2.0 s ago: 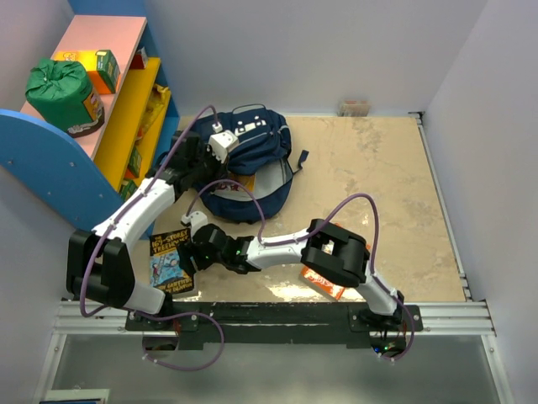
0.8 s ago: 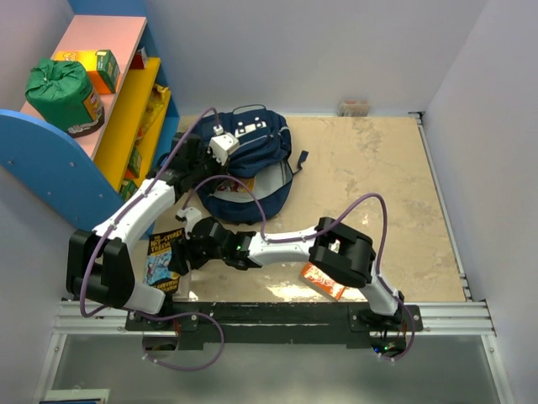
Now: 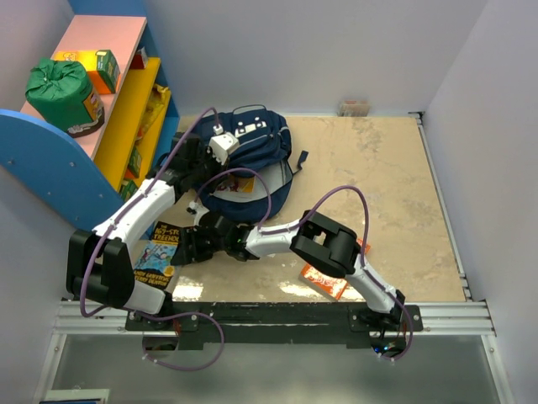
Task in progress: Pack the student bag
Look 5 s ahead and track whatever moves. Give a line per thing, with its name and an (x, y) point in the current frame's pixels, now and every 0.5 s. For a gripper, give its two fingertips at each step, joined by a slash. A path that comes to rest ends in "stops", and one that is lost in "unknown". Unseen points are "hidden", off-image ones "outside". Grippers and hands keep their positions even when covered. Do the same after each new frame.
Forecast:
black and blue Treehouse book: (160, 256) (159, 254) (159, 253) (168, 251) (186, 254) (225, 234) (269, 207) (266, 205) (256, 190) (248, 179) (243, 179)
left gripper: (223, 176)/(226, 172) (222, 176)/(226, 172) (222, 176)/(225, 172) (220, 175)/(223, 171) (221, 176)/(224, 172) (221, 177)/(224, 173) (221, 178)/(225, 174) (222, 180)/(225, 176) (223, 184)/(226, 180) (224, 188)/(227, 184) (225, 190)/(228, 186)
right gripper: (172, 263)/(182, 236) (168, 257)/(178, 237) (163, 250)/(175, 239) (167, 242)/(177, 237) (187, 246)/(195, 246) (228, 227)/(235, 231) (274, 201)/(281, 207) (269, 196)/(276, 201) (265, 181)/(271, 186) (264, 173)/(269, 178) (261, 173)/(266, 178)

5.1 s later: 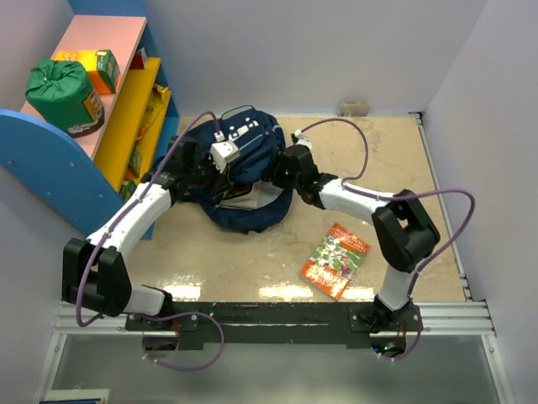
orange Treehouse book: (336, 261) (336, 261) (336, 261) (336, 261) (336, 261) (336, 261) (336, 261) (336, 261) (336, 261) (336, 261) (318, 229)
right gripper: (261, 173)/(266, 178) (255, 189)/(263, 176) (264, 179)/(271, 169) (269, 187)/(274, 175) (254, 218)/(256, 201) (257, 206)/(260, 193) (278, 206)/(287, 204) (297, 224)/(320, 231) (304, 245)/(339, 254) (318, 250)/(332, 252) (315, 218)/(323, 222)

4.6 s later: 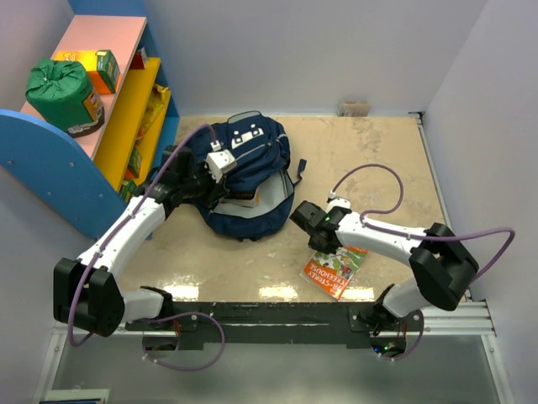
orange Treehouse book: (336, 261) (311, 217) (281, 190) (261, 205) (267, 224) (291, 226) (298, 228) (283, 222) (273, 221) (264, 223) (258, 221)
right gripper: (321, 251)/(330, 252) (313, 206)/(321, 211) (298, 176)/(305, 182) (263, 190)/(273, 198) (250, 201)/(260, 177) (267, 211)/(282, 181) (307, 236)/(322, 209) (285, 225)/(305, 237) (279, 218)/(297, 233) (267, 224)/(287, 237) (266, 226)/(277, 234)

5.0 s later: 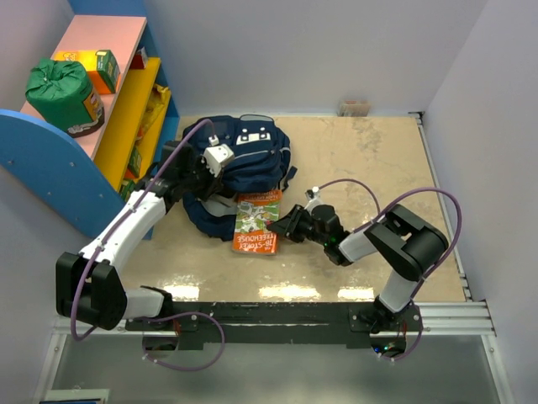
orange Treehouse book: (257, 221) (249, 221) (238, 224) (234, 236) (234, 226) (238, 225) (247, 210) (247, 194) (232, 190) (239, 194) (238, 193)
left gripper: (219, 191)/(222, 187) (219, 191)/(222, 187) (219, 190)/(222, 186) (218, 191)/(222, 186) (217, 192)/(220, 188) (216, 196)/(219, 191) (217, 200)/(220, 195) (218, 202)/(221, 198) stops
right gripper: (266, 226)/(277, 234) (261, 227)/(272, 233) (250, 223)/(261, 226) (249, 234)/(257, 233) (249, 223)/(257, 225) (252, 221)/(260, 222) (262, 200)/(268, 202) (266, 186)/(273, 184) (260, 194)/(268, 182) (261, 208)/(272, 192) (258, 219)/(269, 210)

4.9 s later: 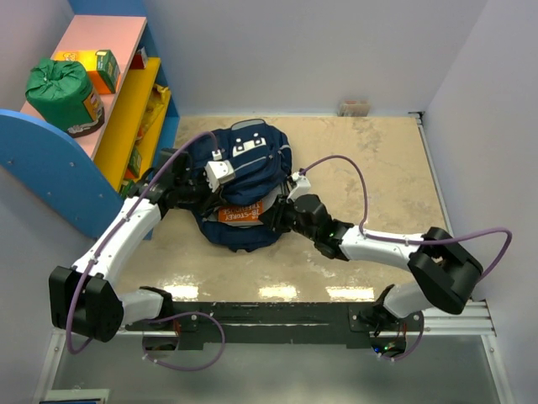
navy blue backpack: (240, 184) (240, 184) (238, 183) (235, 179) (243, 184) (244, 182) (243, 181) (245, 177) (249, 172) (253, 168) (254, 167)
orange Treehouse book: (239, 194) (238, 193) (234, 189) (232, 184) hidden hidden hidden hidden hidden hidden hidden
left gripper: (219, 204)/(222, 199) (219, 204)/(222, 199) (218, 202)/(221, 198) (222, 201)/(225, 197) (229, 228)/(251, 225) (200, 224)/(220, 215) (186, 234)/(202, 224) (204, 230)/(221, 222) (226, 235)/(240, 228) (240, 231)/(254, 225) (243, 229)/(256, 221)
right gripper: (259, 218)/(272, 210) (255, 220)/(262, 211) (247, 219)/(251, 210) (251, 214)/(256, 203) (270, 211)/(284, 227) (243, 252)/(239, 239) (233, 269)/(226, 245) (260, 246)/(259, 226) (284, 229)/(290, 207) (285, 237)/(291, 215) (276, 235)/(281, 215)

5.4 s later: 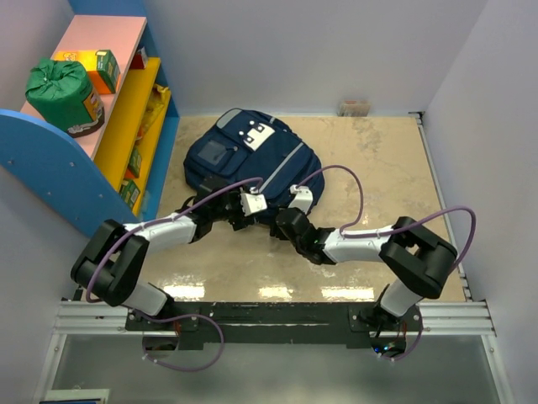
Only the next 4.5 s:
navy blue backpack: (254, 167) (255, 169) (255, 170) (257, 173) (257, 178) stops
left gripper: (243, 229)/(256, 221) (242, 225)/(253, 218) (242, 222)/(251, 216) (240, 228)/(253, 220) (249, 242)/(268, 236) (260, 241)/(273, 235) (265, 240)/(274, 234) (250, 232)/(260, 226) (232, 221)/(243, 215) (242, 232)/(255, 227)
right gripper: (271, 234)/(275, 215) (274, 236)/(277, 220) (278, 237)/(280, 225) (279, 242)/(281, 232) (276, 247)/(276, 238) (280, 248)/(281, 238) (284, 247)/(285, 238) (283, 245)/(283, 236) stops

